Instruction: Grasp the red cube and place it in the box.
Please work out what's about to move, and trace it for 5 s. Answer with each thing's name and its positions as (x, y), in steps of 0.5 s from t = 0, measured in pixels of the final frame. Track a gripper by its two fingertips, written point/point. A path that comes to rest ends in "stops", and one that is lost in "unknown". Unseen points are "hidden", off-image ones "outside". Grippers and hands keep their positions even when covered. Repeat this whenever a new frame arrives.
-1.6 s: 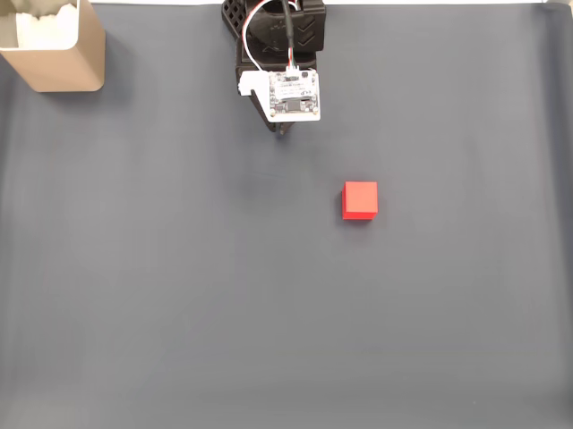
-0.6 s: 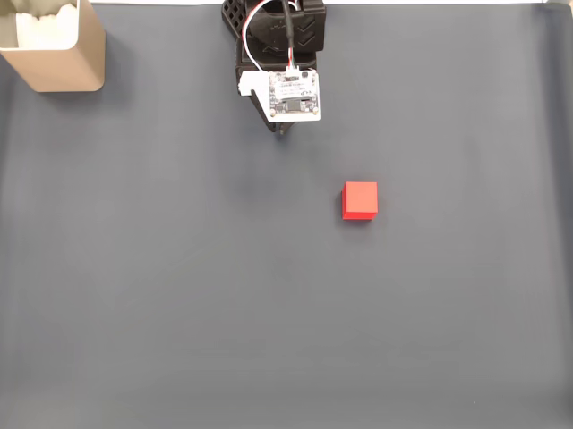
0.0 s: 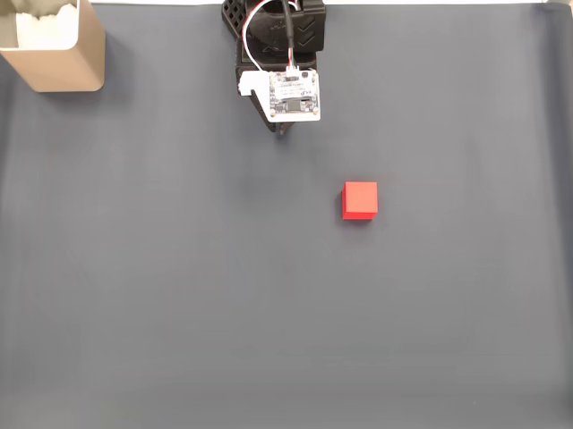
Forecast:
black robot gripper: (274, 131)/(282, 134) (273, 136)/(282, 139) (273, 141)/(281, 144) (272, 146)/(281, 148) (278, 141)/(289, 144) (303, 131)/(314, 132) (329, 136)/(347, 136) (343, 158)/(372, 156) (349, 170)/(391, 165) (346, 175)/(395, 168) (338, 186)/(391, 178)

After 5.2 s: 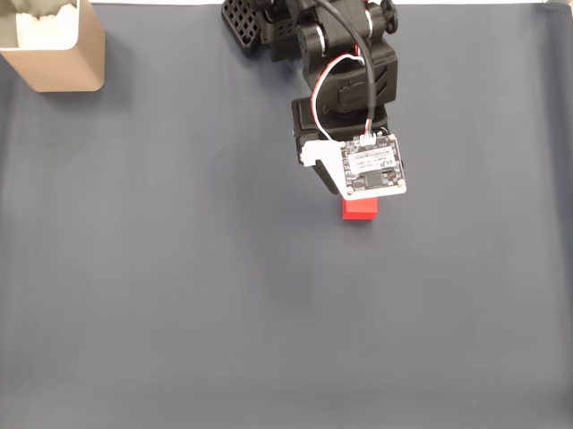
red cube: (360, 200) (360, 200) (360, 200) (360, 200) (360, 200) (360, 200) (360, 201) (360, 201) (325, 197) (267, 189) (209, 182)
black robot gripper: (337, 193)/(391, 183) (334, 200)/(389, 190) (337, 202)/(392, 192) (340, 204)/(394, 194) (341, 206)/(393, 196) (344, 206)/(386, 199) (343, 205)/(378, 200) (342, 204)/(377, 199) (307, 197)/(344, 197) (248, 188)/(288, 195) (189, 179)/(233, 193)

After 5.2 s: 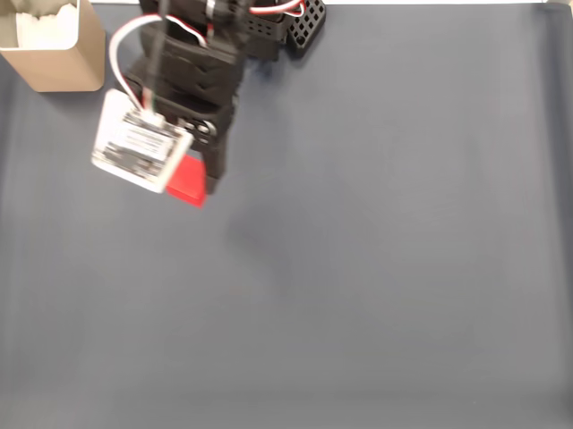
red cube: (185, 179) (111, 130) (58, 82) (54, 58) (49, 40) (44, 25) (37, 17) (34, 7) (34, 4) (39, 9) (47, 18)
black robot gripper: (166, 175)/(210, 192) (97, 116)/(127, 148) (50, 64)/(66, 100) (49, 40)/(58, 76) (46, 23)/(49, 59) (41, 8)/(39, 43) (36, 2)/(32, 34) (34, 0)/(27, 23) (34, 0)/(26, 18) (34, 0)/(26, 21) (34, 0)/(25, 26)

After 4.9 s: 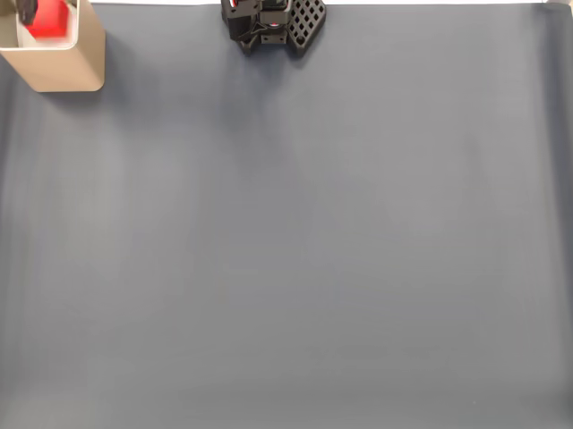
red cube: (47, 17) (50, 23) (54, 29) (58, 35) (58, 35) (58, 35) hidden hidden (58, 35) stops
black robot gripper: (34, 0)/(26, 24) (34, 0)/(22, 34) (34, 0)/(19, 43) (34, 0)/(15, 53) (36, 10)/(28, 35) (61, 60)/(62, 70) (120, 125)/(127, 133) (193, 142)/(202, 148) (266, 159)/(276, 162) (280, 156)/(291, 158) (278, 153)/(287, 156)

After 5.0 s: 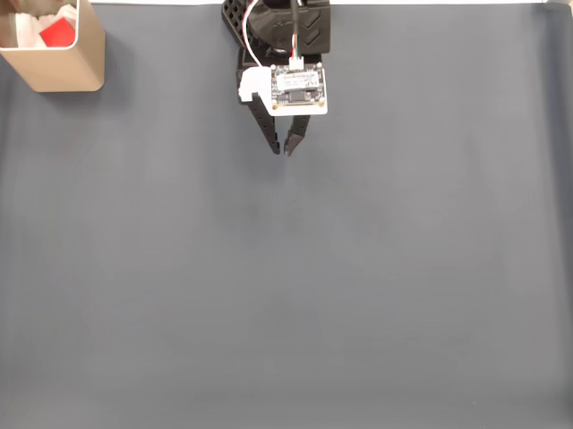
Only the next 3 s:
black robot gripper: (278, 153)/(287, 156) (274, 154)/(284, 156) (274, 143)/(283, 146) (274, 135)/(282, 138) stops

